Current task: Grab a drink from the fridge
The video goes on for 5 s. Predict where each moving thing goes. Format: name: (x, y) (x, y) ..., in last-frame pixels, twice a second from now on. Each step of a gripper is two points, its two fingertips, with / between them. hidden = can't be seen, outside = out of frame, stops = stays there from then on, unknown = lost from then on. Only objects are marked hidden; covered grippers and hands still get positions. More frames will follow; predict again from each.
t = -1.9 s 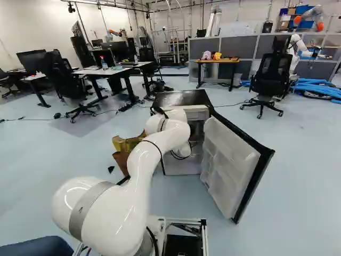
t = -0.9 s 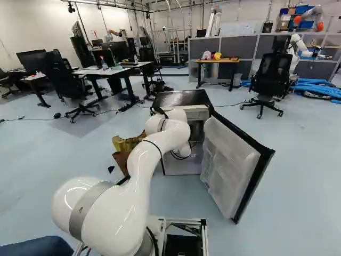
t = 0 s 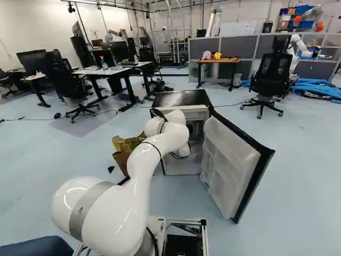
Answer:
robot gripper: (172, 133)/(190, 133) (171, 132)/(189, 132) (172, 131)/(188, 131) (175, 131)/(185, 131) (176, 131)/(183, 131) (176, 132)/(183, 132) (175, 132)/(182, 132) (175, 133)/(182, 133) stops

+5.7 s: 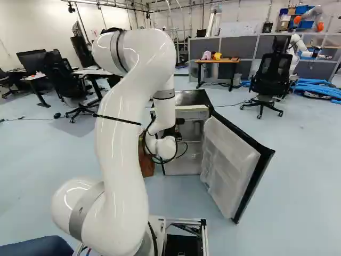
red soda can: (176, 135) (174, 134) (173, 130) (173, 126) (172, 122) (172, 118) (172, 116) (172, 112) (173, 105) (174, 101) (175, 98)
robot gripper: (172, 136)/(180, 136) (171, 135)/(178, 135) (170, 131)/(178, 131) (169, 127)/(177, 127) (168, 123)/(176, 123) (168, 119)/(176, 119) (168, 116)/(176, 116) (169, 112)/(177, 112) (169, 105)/(177, 105) (170, 101)/(178, 101) (171, 98)/(179, 98)

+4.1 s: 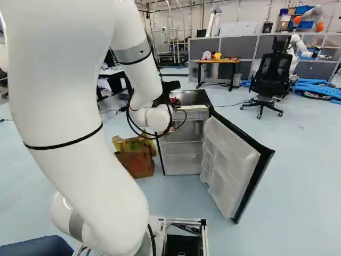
red soda can: (173, 104) (174, 101) (175, 98) (176, 97) (176, 96) (177, 95) stops
robot gripper: (169, 104)/(177, 104) (170, 101)/(178, 101) (171, 98)/(179, 98) (172, 97)/(180, 97) (173, 96)/(181, 96) (173, 95)/(181, 95) (173, 93)/(181, 93) (173, 93)/(181, 93) (171, 93)/(182, 93) (167, 93)/(185, 92) (164, 93)/(187, 92)

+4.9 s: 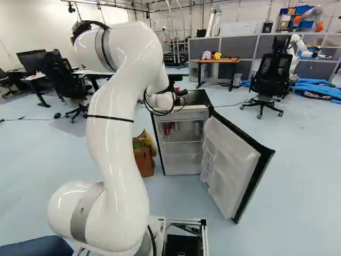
robot gripper: (164, 93)/(187, 92) (164, 93)/(189, 92) (165, 93)/(191, 91) (168, 92)/(195, 92) (177, 92)/(203, 95) (197, 94)/(217, 102) (207, 96)/(226, 107) (217, 99)/(235, 111) (225, 102)/(244, 116) (231, 107)/(252, 120) (234, 111)/(258, 124)

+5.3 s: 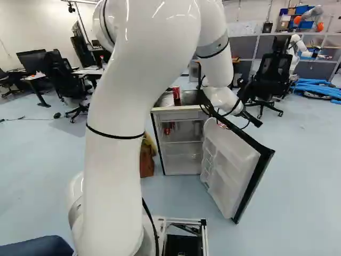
mini fridge door: (233, 164) (233, 164) (233, 164) (233, 164) (232, 164) (226, 166) (212, 167) (201, 167) (196, 166) (193, 165) (191, 164)
robot gripper: (235, 113)/(261, 125) (234, 115)/(262, 126) (224, 118)/(257, 131) (219, 120)/(254, 133) (216, 122)/(253, 136) (212, 125)/(250, 139) (207, 129)/(246, 142) (202, 133)/(242, 144) (196, 135)/(238, 145) (189, 138)/(233, 146) (183, 140)/(228, 147)

